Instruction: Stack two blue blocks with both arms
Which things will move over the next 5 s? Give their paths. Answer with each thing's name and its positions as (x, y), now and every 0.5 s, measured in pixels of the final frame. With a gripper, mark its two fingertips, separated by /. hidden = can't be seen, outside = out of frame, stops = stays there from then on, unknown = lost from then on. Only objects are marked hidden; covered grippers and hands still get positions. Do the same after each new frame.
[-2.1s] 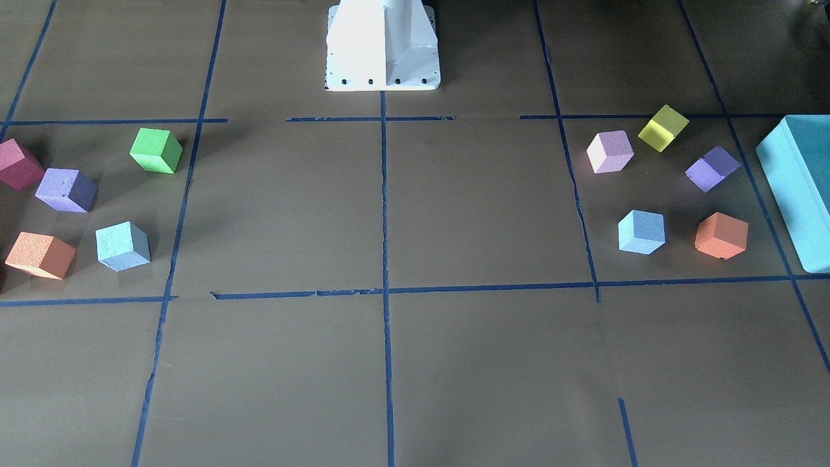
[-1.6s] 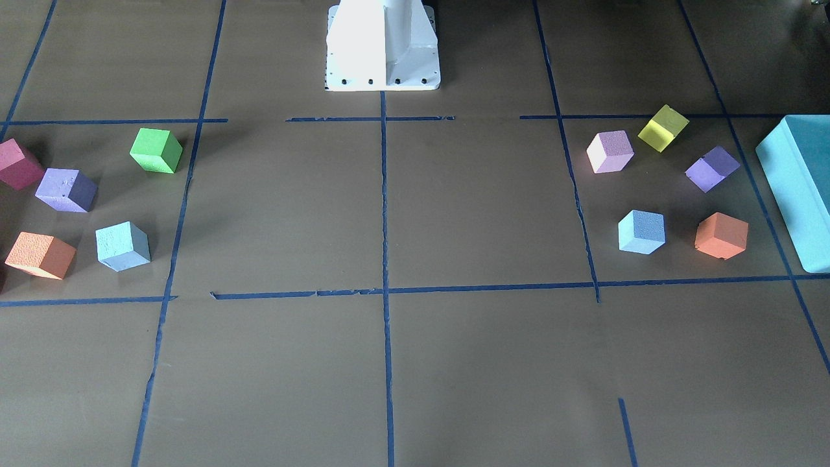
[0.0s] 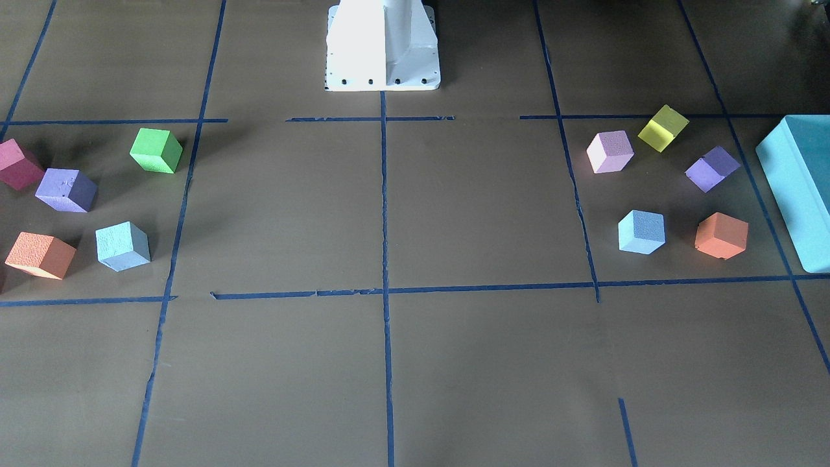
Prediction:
light blue block: (123, 246) (123, 246) (123, 246) (123, 246) (123, 246) (127, 247) (145, 248) hidden hidden hidden hidden
robot's right gripper: outside (68, 219)/(14, 228) (117, 225)/(65, 236) (137, 238)/(87, 248) (154, 245)/(107, 255) (142, 252)/(111, 259) (173, 249)/(141, 255) (286, 234)/(255, 238) (380, 236)/(351, 236) (404, 237)/(376, 236) (403, 239)/(374, 239)

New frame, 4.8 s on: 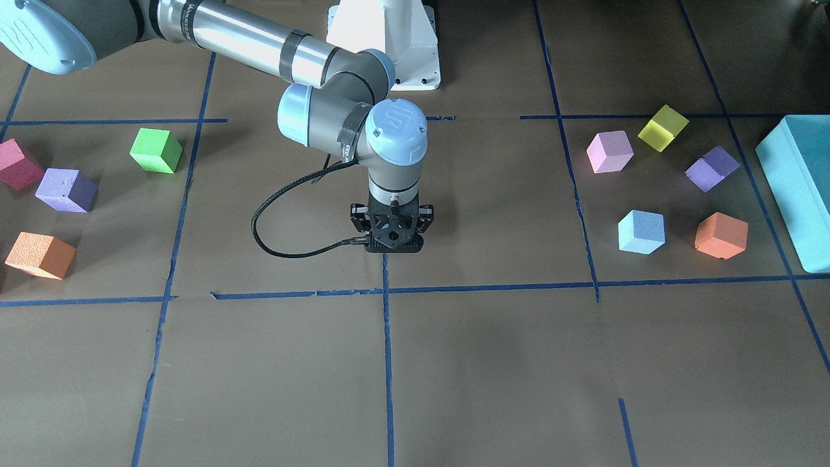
light blue block: (641, 231) (641, 231) (641, 231) (641, 231) (641, 231) (641, 231) (641, 231) (634, 227) (625, 223) (616, 218) (562, 215)
robot's left gripper: outside outside outside outside outside/(823, 175) (753, 196)/(704, 187) (689, 229)/(644, 222) (664, 240)/(621, 233) (653, 239)/(621, 234) (641, 226)/(613, 222) (568, 212)/(537, 210)
robot's right gripper: (405, 239)/(377, 238) (407, 239)/(367, 238) (414, 236)/(367, 236) (411, 187)/(356, 186) (291, 148)/(220, 150) (96, 167)/(16, 178) outside outside outside outside outside

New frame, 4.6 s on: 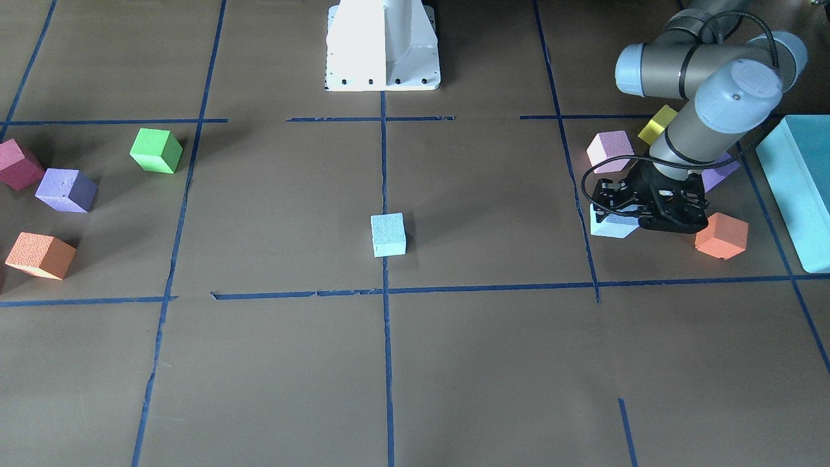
light blue block: (613, 217) (541, 214) (468, 211) (395, 208) (387, 211) (387, 215) stops
robot's left gripper: (627, 222)/(598, 219) (534, 209)/(504, 208) (437, 207)/(407, 208) (405, 212)/(376, 214) (401, 219)/(372, 220) (401, 220)/(373, 222) (402, 221)/(374, 223) (403, 223)/(373, 226) (412, 221)/(363, 227) (423, 213)/(372, 219) (530, 183)/(476, 183)

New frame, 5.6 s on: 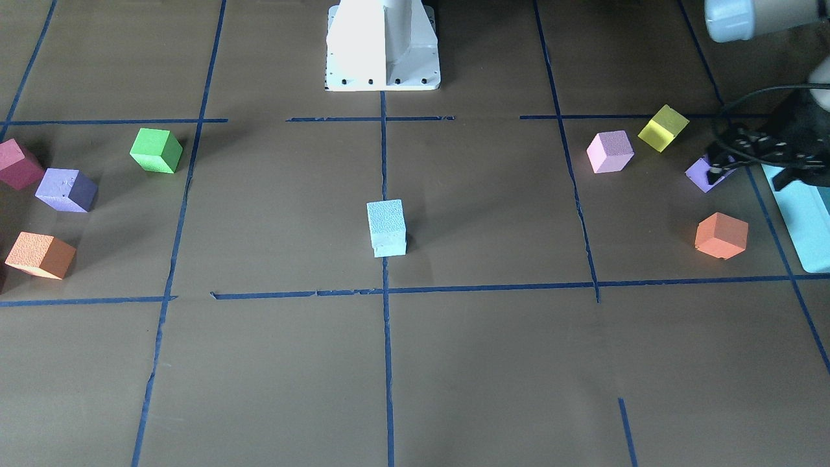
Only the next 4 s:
robot's left gripper: (776, 187)/(715, 181) outside outside outside outside outside outside stops

